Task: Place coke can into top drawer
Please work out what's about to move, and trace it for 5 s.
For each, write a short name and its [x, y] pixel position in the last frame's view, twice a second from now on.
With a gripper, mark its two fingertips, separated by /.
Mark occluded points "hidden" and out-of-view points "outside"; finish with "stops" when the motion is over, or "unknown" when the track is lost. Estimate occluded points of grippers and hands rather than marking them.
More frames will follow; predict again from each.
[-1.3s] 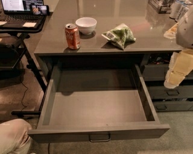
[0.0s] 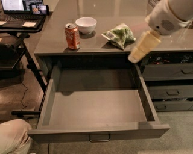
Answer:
robot gripper: [132, 60]/[147, 20] [119, 49]/[139, 12] [114, 45]/[135, 10] [103, 44]/[124, 15] [87, 42]/[108, 17] [77, 42]/[97, 17] [69, 43]/[88, 19] [64, 43]/[80, 22] [63, 40]/[71, 28] [65, 39]/[71, 30] [69, 39]/[75, 30]

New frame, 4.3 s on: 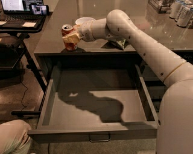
red coke can: [69, 38] [74, 38] [81, 38] [87, 41] [90, 47] [89, 52] [90, 63] [92, 76] [91, 89] [89, 98] [89, 103]
robot gripper: [64, 39]/[70, 30] [68, 39]/[74, 30] [74, 39]/[81, 29] [80, 42]/[87, 30] [83, 48]/[90, 36] [81, 54]/[88, 42] [84, 65]/[90, 53] [86, 80]/[91, 67] [86, 94]/[90, 80] [85, 103]/[89, 89] [84, 107]/[89, 94]

